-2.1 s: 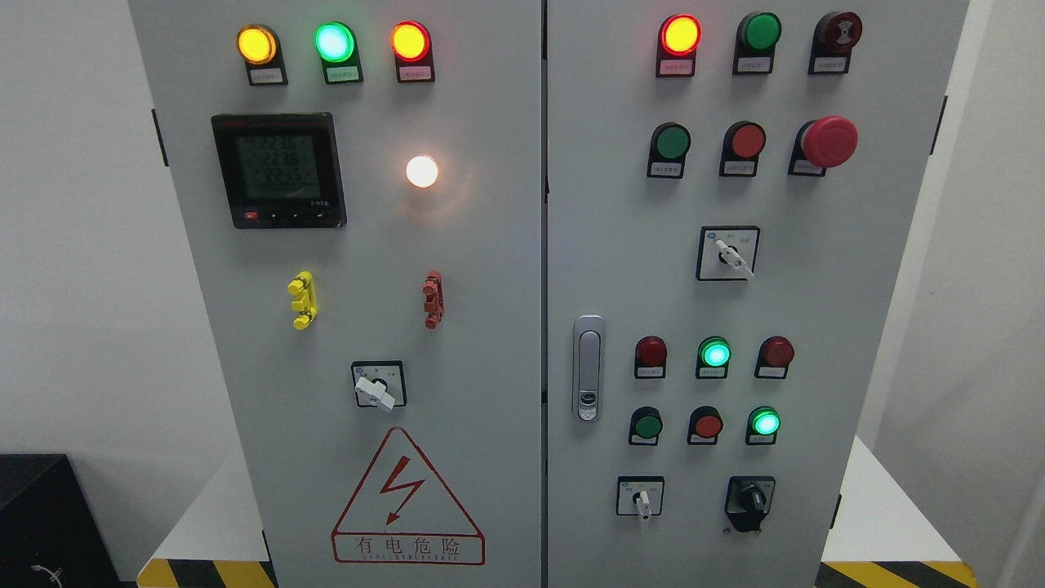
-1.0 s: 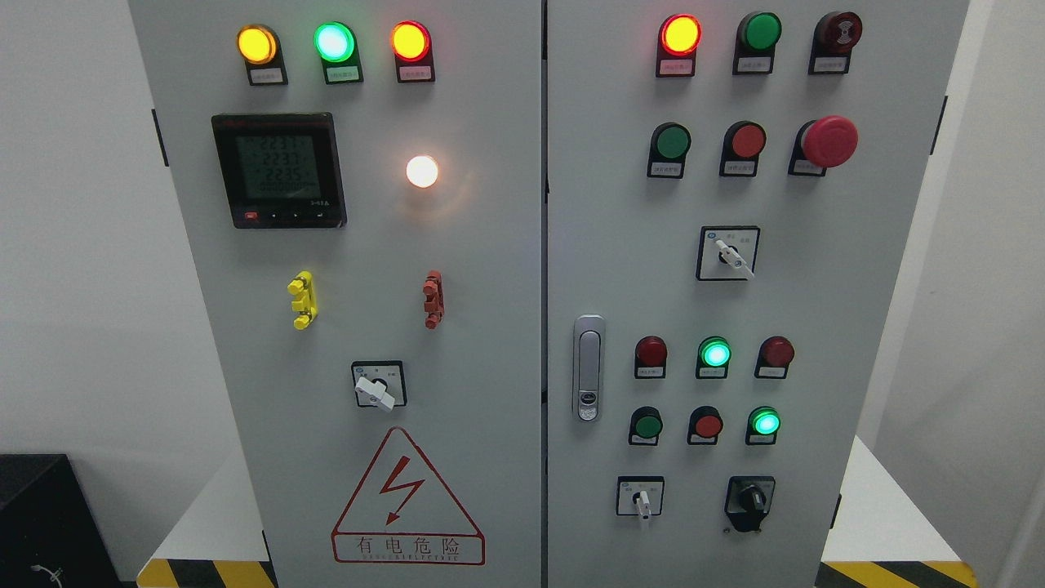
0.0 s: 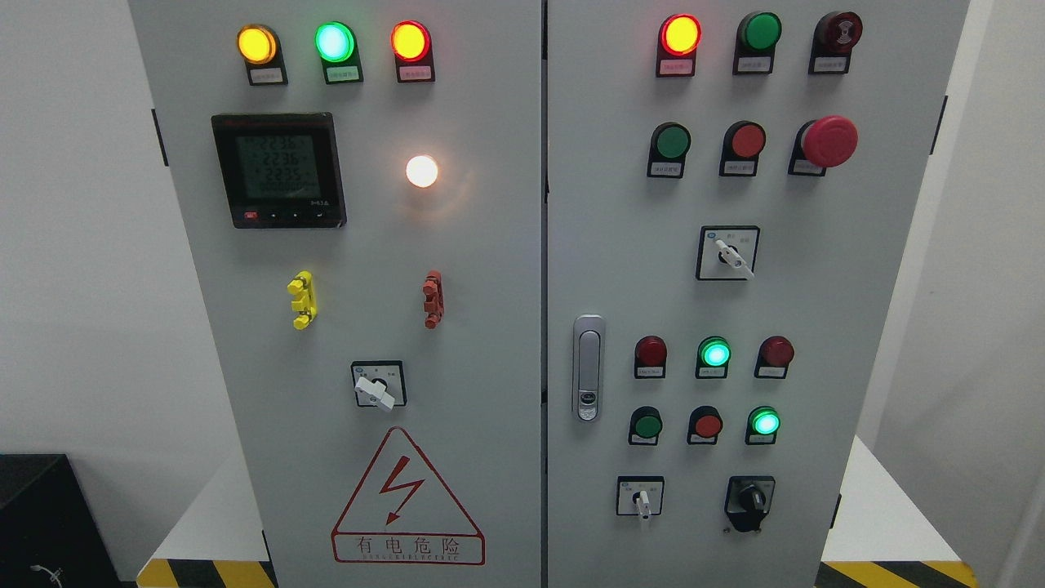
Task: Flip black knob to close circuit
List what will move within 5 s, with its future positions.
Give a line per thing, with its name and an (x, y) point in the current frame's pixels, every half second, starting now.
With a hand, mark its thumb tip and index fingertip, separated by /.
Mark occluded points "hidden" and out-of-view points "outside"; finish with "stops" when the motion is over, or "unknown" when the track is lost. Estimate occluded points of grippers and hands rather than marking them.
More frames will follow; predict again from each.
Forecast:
grey five-fingered robot hand: outside outside outside outside outside outside (728, 586)/(789, 581) (724, 546)/(786, 545) (718, 528)/(781, 526) (722, 524)/(785, 521) (729, 522)/(791, 518)

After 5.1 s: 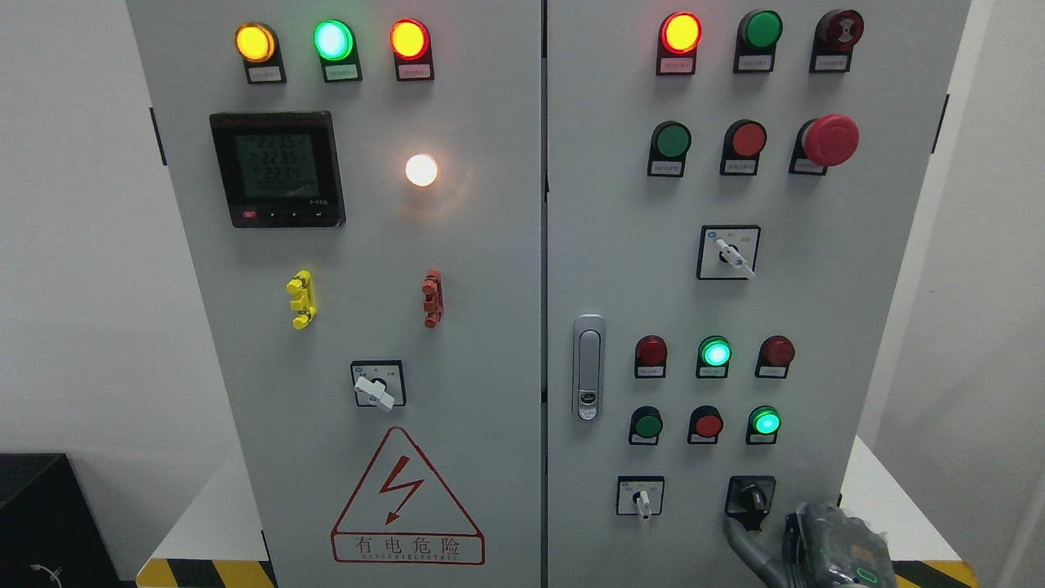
grey five-fingered robot hand: (730, 521)/(792, 518) (734, 514)/(795, 514) (735, 508)/(798, 512) (736, 509)/(801, 514) (742, 512)/(807, 514) (749, 516)/(813, 514) (754, 518)/(818, 513) (757, 517)/(820, 511) (756, 516)/(818, 510) (750, 517)/(814, 513) (744, 520)/(807, 517)

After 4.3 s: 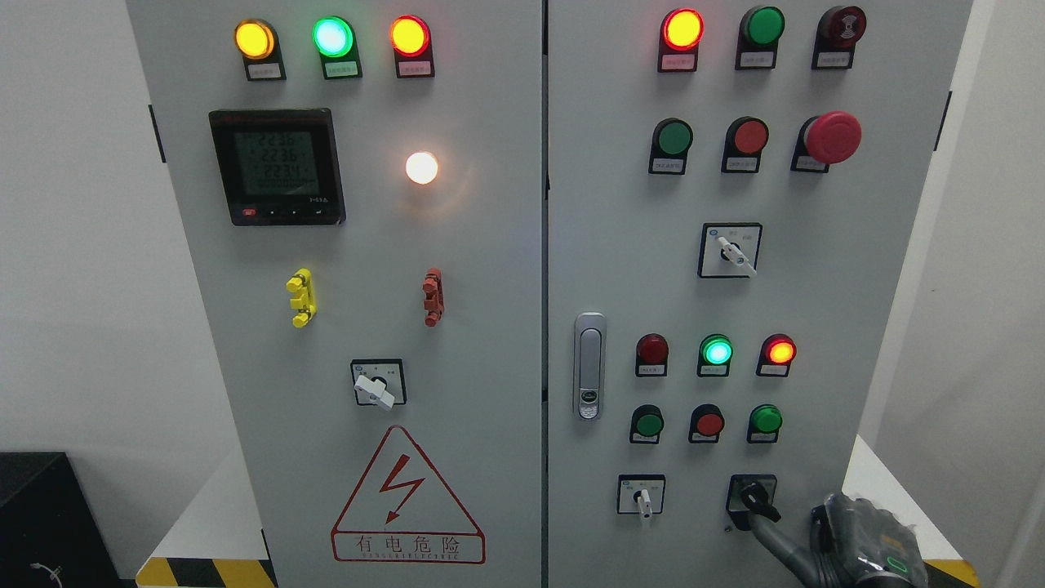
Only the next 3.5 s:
grey five-fingered robot hand: (753, 516)/(816, 511) (747, 519)/(810, 516) (741, 522)/(803, 520) (731, 526)/(794, 521) (728, 532)/(787, 534) (736, 565)/(761, 570) (756, 568)/(781, 564) (772, 570)/(797, 559)

